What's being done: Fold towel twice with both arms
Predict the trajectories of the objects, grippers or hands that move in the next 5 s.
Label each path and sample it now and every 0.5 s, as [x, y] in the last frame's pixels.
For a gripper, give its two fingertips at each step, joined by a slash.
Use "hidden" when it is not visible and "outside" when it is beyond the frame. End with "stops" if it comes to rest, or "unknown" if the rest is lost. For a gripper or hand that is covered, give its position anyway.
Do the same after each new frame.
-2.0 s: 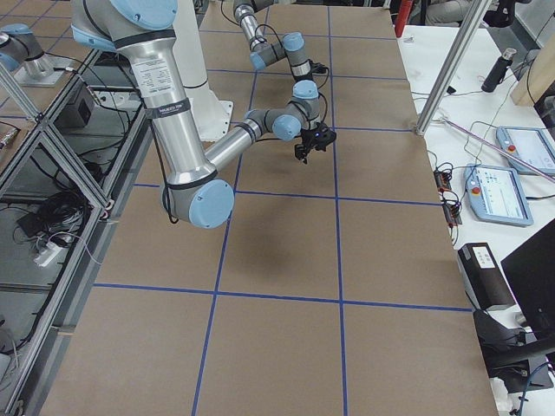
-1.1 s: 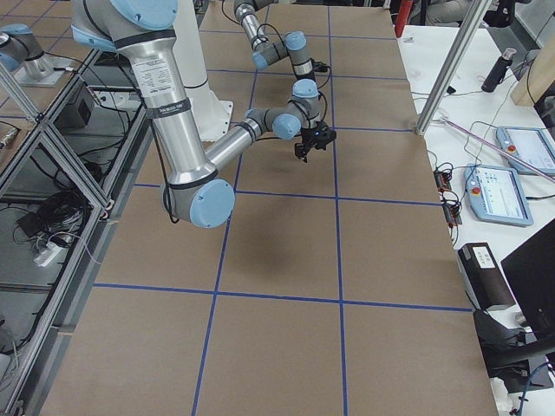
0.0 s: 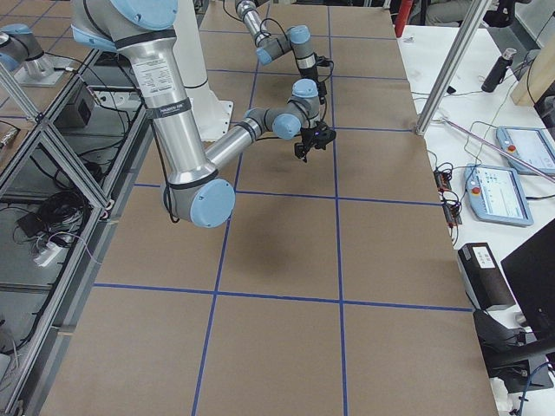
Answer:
robot's left gripper: [312, 102]/[322, 104] [308, 100]/[321, 103] [307, 105]/[315, 107] [308, 109]/[308, 109] [303, 107]/[303, 107] [300, 105]/[300, 105] [295, 99]/[295, 99] [293, 95]/[293, 95] [298, 98]/[298, 98] [306, 98]/[306, 98] [318, 88]/[318, 88]

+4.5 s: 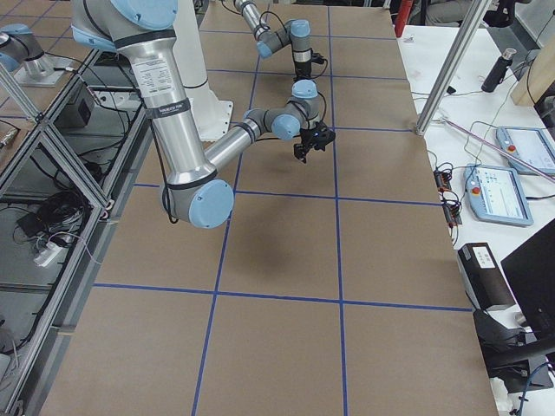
robot's left gripper: [305, 98]/[305, 98] [317, 89]/[317, 89] [324, 70]/[325, 70] [326, 42]/[332, 44] [324, 16]/[322, 23] [314, 7]/[311, 15] outside/[307, 5] outside outside stops
robot's right gripper: [322, 151]/[305, 162] [323, 150]/[306, 161] [332, 150]/[316, 163] [348, 163]/[334, 180] [353, 199]/[346, 220] [339, 235]/[342, 262] [330, 244]/[333, 272] [324, 248]/[326, 276] [312, 246]/[314, 275] [306, 247]/[304, 278] [302, 247]/[301, 277]

